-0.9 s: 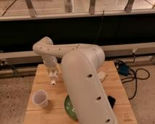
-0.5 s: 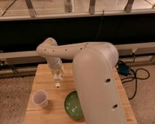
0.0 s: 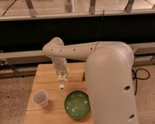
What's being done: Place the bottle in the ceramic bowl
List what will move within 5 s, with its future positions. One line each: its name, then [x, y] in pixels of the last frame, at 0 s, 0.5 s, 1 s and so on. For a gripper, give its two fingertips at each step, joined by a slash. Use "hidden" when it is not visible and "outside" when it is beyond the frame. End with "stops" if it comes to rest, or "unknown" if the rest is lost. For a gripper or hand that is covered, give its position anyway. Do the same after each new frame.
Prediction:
clear bottle with white cap: [62, 78] [64, 81] [66, 83] [69, 86] [71, 90] [73, 94] [74, 96] [75, 97] [75, 97] stops
robot's right gripper: [63, 74]/[62, 75] [66, 76]/[65, 76] [67, 78]/[66, 78] [69, 82]/[68, 82] [72, 85]/[71, 85] [75, 88]/[74, 88] [75, 90]/[74, 90] [76, 91]/[74, 91] [76, 91]/[75, 91] [78, 91]/[74, 92] [80, 92]/[73, 92]

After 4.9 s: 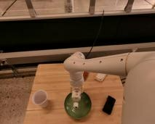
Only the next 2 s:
robot's right gripper: [81, 92]/[72, 92] [81, 92]/[72, 92] [83, 92]/[71, 92] [86, 91]/[69, 92] [84, 91]/[70, 92]

